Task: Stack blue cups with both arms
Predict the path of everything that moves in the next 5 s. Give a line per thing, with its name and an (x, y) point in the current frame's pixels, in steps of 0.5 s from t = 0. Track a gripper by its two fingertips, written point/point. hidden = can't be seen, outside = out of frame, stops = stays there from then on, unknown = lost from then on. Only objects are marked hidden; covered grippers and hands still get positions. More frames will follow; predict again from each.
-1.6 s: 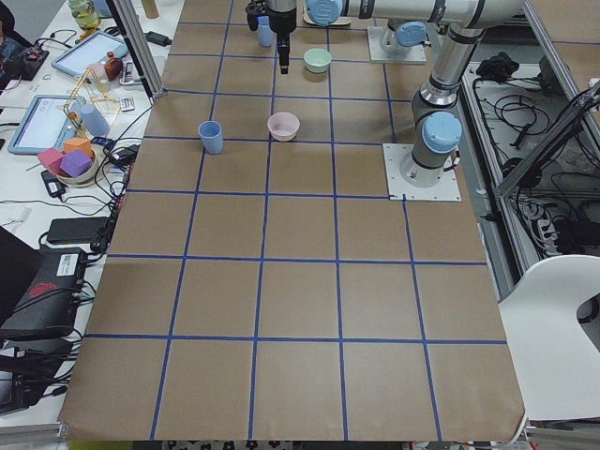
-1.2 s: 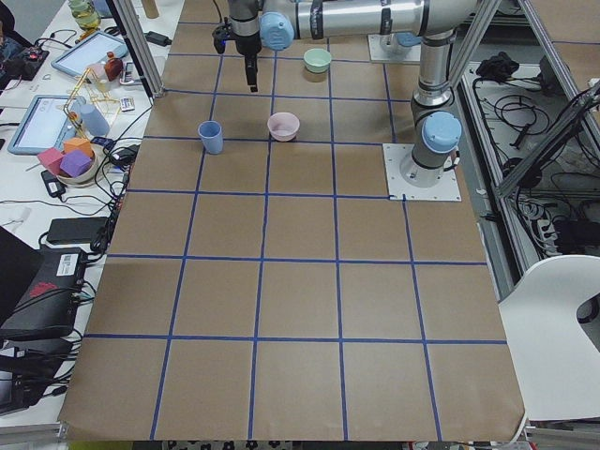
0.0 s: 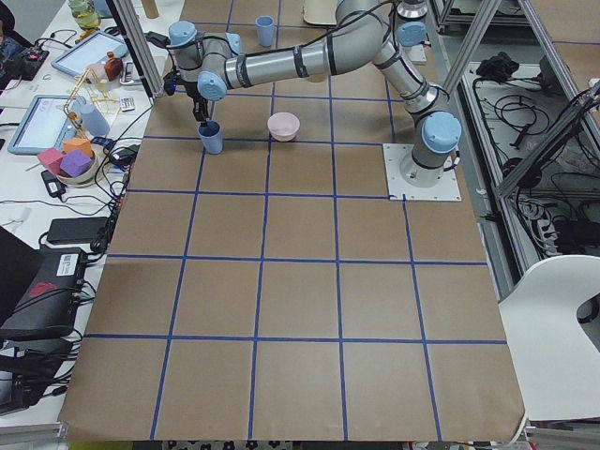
blue cup: (211, 137) (212, 135) (224, 117) (235, 100) (245, 86) (252, 84) (259, 83) stops
right gripper: (205, 127)/(203, 120) (210, 125)/(208, 121) (221, 107)/(220, 104) (233, 89)/(232, 86) (242, 74)/(242, 71) (245, 71)/(244, 67) (247, 67)/(246, 62) (253, 63)/(252, 58) (264, 60)/(263, 55) (276, 56)/(275, 52) (273, 60)/(273, 55)

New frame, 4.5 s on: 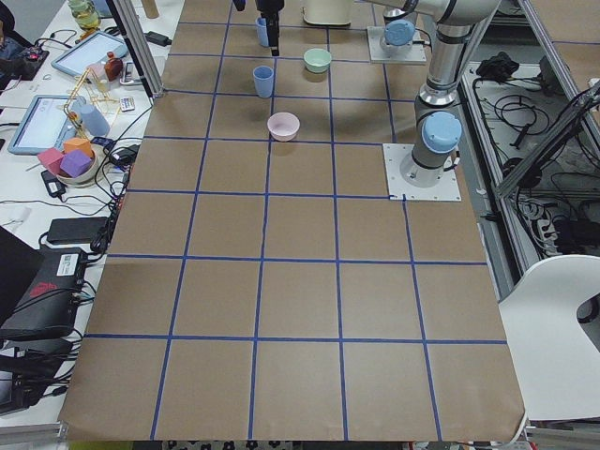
blue cup: (265, 31) (265, 30) (264, 29) (262, 32) (259, 36) (261, 48) (258, 59) (258, 64) (262, 68) stops
left gripper: (263, 22)/(263, 17) (263, 21)/(263, 17) (263, 20)/(263, 17) (261, 23)/(261, 20) (259, 27)/(259, 24) (262, 40)/(262, 37) (259, 50)/(259, 47) (259, 55)/(259, 52) (262, 58)/(262, 55) (262, 54)/(261, 50) outside

